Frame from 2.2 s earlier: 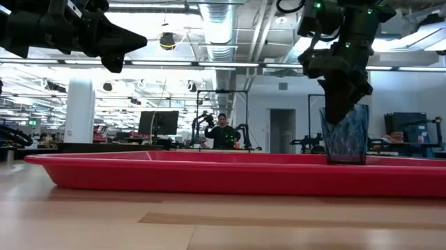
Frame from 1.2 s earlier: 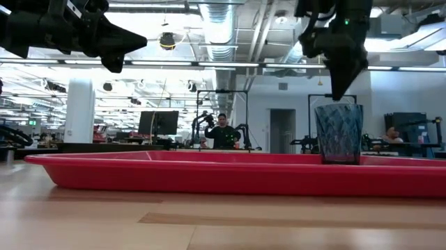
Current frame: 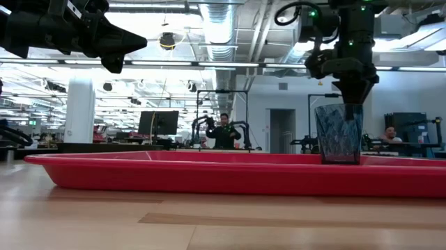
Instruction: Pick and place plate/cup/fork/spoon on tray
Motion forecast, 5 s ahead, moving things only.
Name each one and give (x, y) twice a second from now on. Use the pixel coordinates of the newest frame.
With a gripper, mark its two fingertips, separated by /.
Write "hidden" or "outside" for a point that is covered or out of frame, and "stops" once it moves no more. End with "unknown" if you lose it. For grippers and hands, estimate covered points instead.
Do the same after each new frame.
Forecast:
robot's right gripper: (353, 117)/(353, 117) (358, 117)/(358, 117) (338, 94)/(339, 94) (330, 118)/(331, 118) (340, 145)/(344, 144) (333, 154)/(341, 154) (334, 155)/(342, 154) (335, 143)/(342, 142) (333, 144)/(345, 144) (331, 155)/(341, 154) (335, 156)/(346, 155)

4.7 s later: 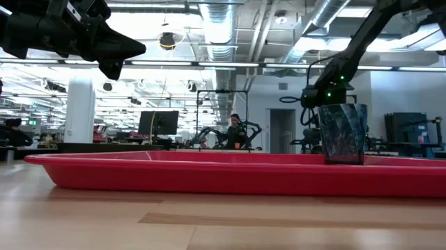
metal spoon: hidden hidden hidden hidden hidden hidden hidden hidden (272, 130) (234, 100) (215, 102)
robot's right gripper: (330, 157)/(341, 156) (335, 160)/(345, 159) (325, 160)/(331, 160) (315, 160)/(319, 160) (292, 156)/(296, 157) (291, 156)/(296, 157) (297, 158)/(301, 158) (298, 164)/(300, 164) (277, 122)/(278, 123) (245, 96)/(245, 97) (211, 131)/(212, 131)

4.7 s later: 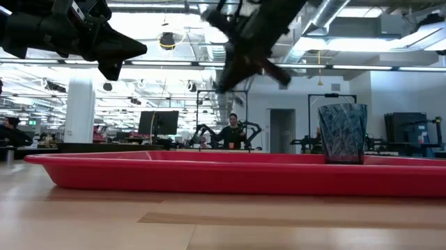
blue patterned cup: (343, 135) (343, 135) (343, 135) (343, 135) (343, 135) (343, 135) (343, 135) (343, 135) (343, 135) (339, 135) (334, 135)
red tray: (245, 173) (245, 173) (245, 173) (245, 173) (245, 173) (245, 173) (245, 173) (245, 173) (245, 173) (236, 174) (230, 175)
metal spoon: (219, 88) (212, 112) (205, 135) (199, 159) (199, 159) (199, 159) (199, 159) (199, 159) (199, 159) (188, 160) (180, 160)
robot's left gripper: (147, 49)/(147, 49) (147, 49)/(147, 49) (146, 52)/(146, 52) (144, 59)/(144, 59) (149, 70)/(149, 70) (181, 101)/(181, 101) (204, 136)/(212, 134) (221, 145)/(221, 145) (217, 163)/(217, 163) (204, 168)/(204, 168) (203, 158)/(203, 158)
robot's right gripper: (226, 93)/(227, 93) (210, 144)/(212, 144) (206, 155)/(213, 156) (223, 122)/(228, 123) (223, 73)/(223, 74) (263, 40)/(263, 40) (270, 38)/(270, 38) (269, 34)/(269, 35) stops

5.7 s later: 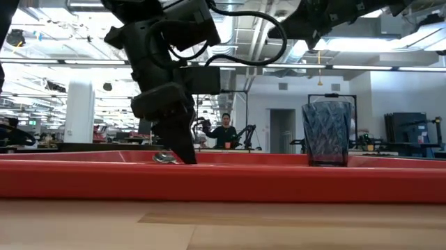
metal spoon: (170, 160) (170, 160) (170, 160) (164, 160) (159, 160) (155, 160) (155, 160) (155, 160) (155, 160) (146, 160) (144, 160)
robot's left gripper: (193, 166)/(193, 166) (201, 144)/(201, 144) (203, 144)/(203, 144) (183, 155)/(183, 155) (184, 170)/(184, 170) (162, 172)/(162, 172) (166, 140)/(166, 140) (179, 144)/(180, 145) (178, 153)/(178, 153) (169, 159)/(169, 159) (174, 152)/(174, 152)
robot's right gripper: (270, 36)/(270, 36) (301, 103)/(301, 103) (310, 165)/(310, 165) (310, 176)/(310, 176) stops

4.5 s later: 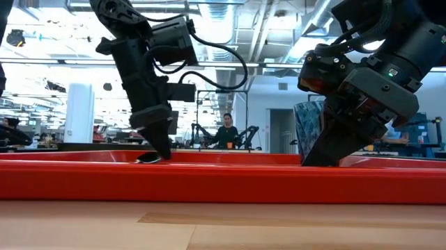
red tray: (220, 177) (220, 177) (220, 177) (220, 177) (220, 177) (220, 177) (220, 177) (220, 177) (221, 176) (223, 175) (230, 174)
metal spoon: (146, 160) (144, 160) (139, 160) (134, 160) (127, 160) (124, 160) (124, 160) (125, 159) (128, 159) (133, 158) (144, 158)
robot's left gripper: (169, 159)/(169, 159) (174, 152)/(174, 152) (144, 164)/(144, 164) (132, 167)/(132, 167) (127, 159)/(127, 159) (132, 126)/(132, 126) (92, 144)/(92, 144) (72, 132)/(72, 132) (67, 135)/(67, 135) (59, 153)/(59, 153) (99, 155)/(99, 155)
robot's right gripper: (311, 178)/(311, 178) (311, 178)/(311, 178) (311, 178)/(311, 178) (311, 178)/(311, 178) (311, 178)/(311, 178) (312, 179)/(312, 179) (311, 178)/(311, 178) (309, 178)/(309, 178) (310, 179)/(310, 179) (311, 169)/(312, 169) (327, 148)/(326, 149)

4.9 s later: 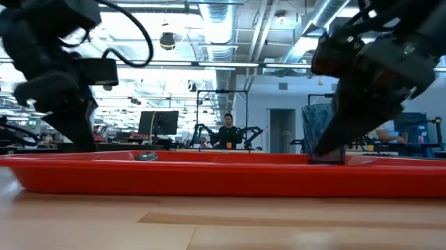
red tray: (229, 174) (234, 173) (240, 172) stops
metal spoon: (143, 158) (148, 158) (154, 158) stops
dark round plate: (110, 149) (110, 149) (110, 149) (110, 149) (110, 149) (119, 135) (127, 122) (178, 99) (239, 106) (270, 126) (279, 135)
robot's left gripper: (94, 154)/(94, 154) (122, 150)/(122, 150) (116, 124)/(116, 124) (111, 121)/(112, 121) (117, 139)/(117, 142) (115, 155)/(114, 159) (119, 134)/(119, 134) (166, 74)/(166, 74) (227, 93)/(227, 93) (258, 107)/(258, 107) (265, 138)/(265, 138)
robot's right gripper: (316, 151)/(316, 151) (418, 127)/(417, 127) (430, 128)/(430, 128) (320, 106)/(320, 106) (326, 101)/(325, 101) (318, 102)/(318, 102) (319, 93)/(318, 94) (370, 51)/(370, 51) (403, 10)/(403, 10) stops

